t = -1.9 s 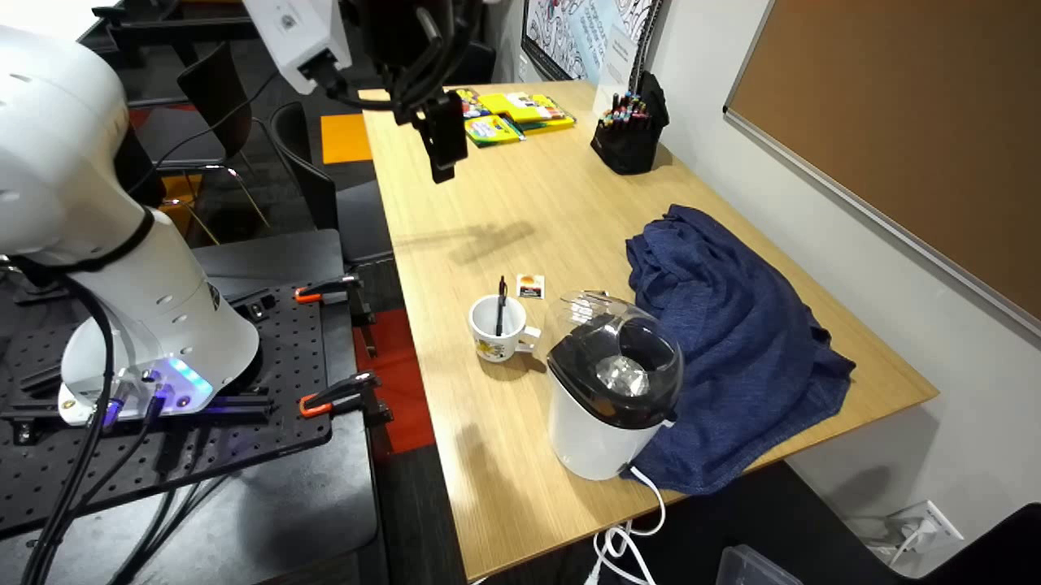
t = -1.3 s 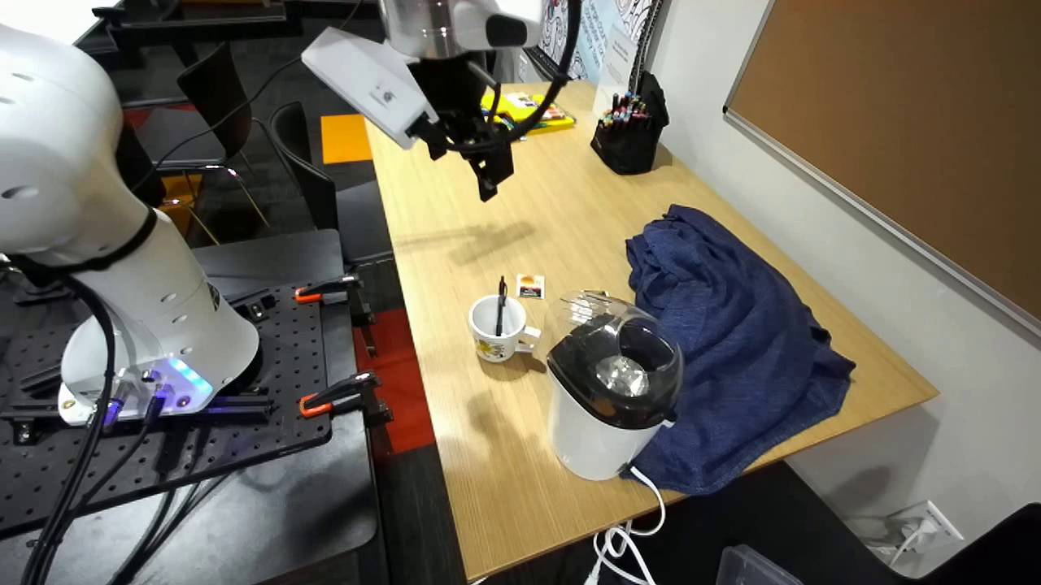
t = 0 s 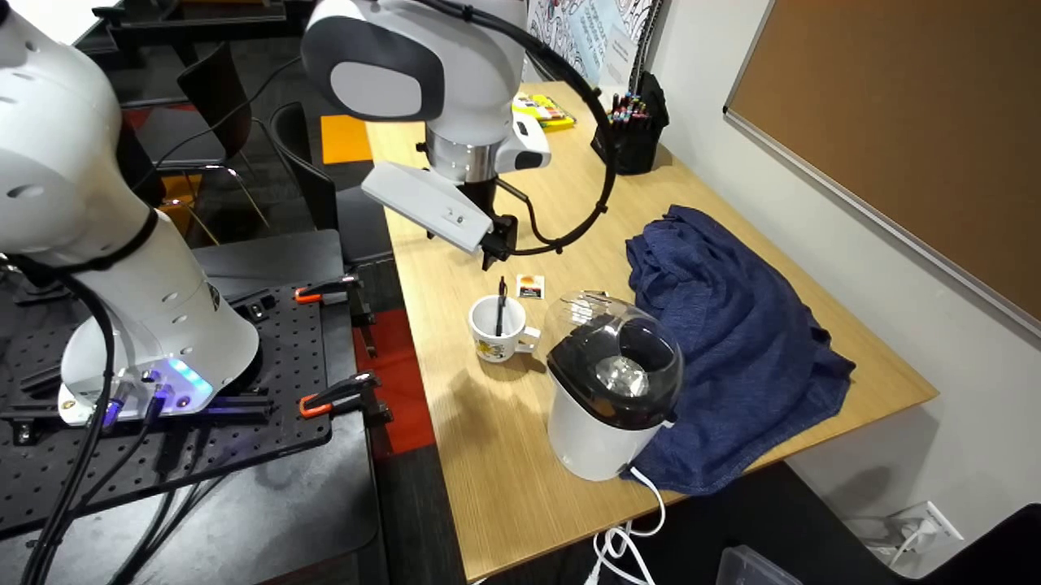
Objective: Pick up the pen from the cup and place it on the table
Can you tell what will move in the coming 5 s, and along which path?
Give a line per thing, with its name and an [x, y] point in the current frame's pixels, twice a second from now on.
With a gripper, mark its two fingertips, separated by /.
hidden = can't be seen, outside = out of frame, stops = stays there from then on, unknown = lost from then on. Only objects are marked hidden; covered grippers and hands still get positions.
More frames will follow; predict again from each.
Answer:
gripper: [487, 265]/[436, 237] [517, 270]/[464, 252] [512, 275]/[457, 265] [515, 287]/[461, 278] [525, 303]/[474, 292] [525, 303]/[475, 293] [524, 304]/[476, 294] [517, 304]/[482, 297] stops

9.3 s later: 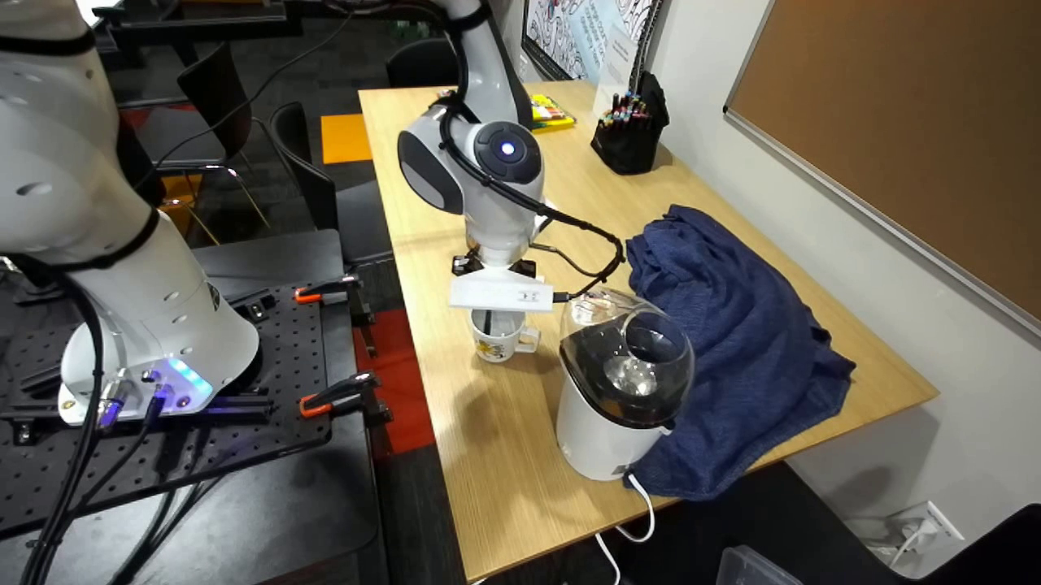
black pen: [491, 304] [494, 288] [496, 272] [495, 242] [490, 220] [484, 215] [485, 233] [490, 247] [485, 257] [481, 260] [476, 263]
gripper: [496, 293]/[487, 292] [495, 277]/[486, 277] [502, 245]/[493, 246] [500, 212]/[491, 213] [498, 188]/[489, 186] [500, 192]/[492, 189] [507, 220]/[501, 215] [513, 233]/[507, 228] [508, 244]/[503, 239] [515, 259]/[502, 248] [526, 257]/[496, 232]

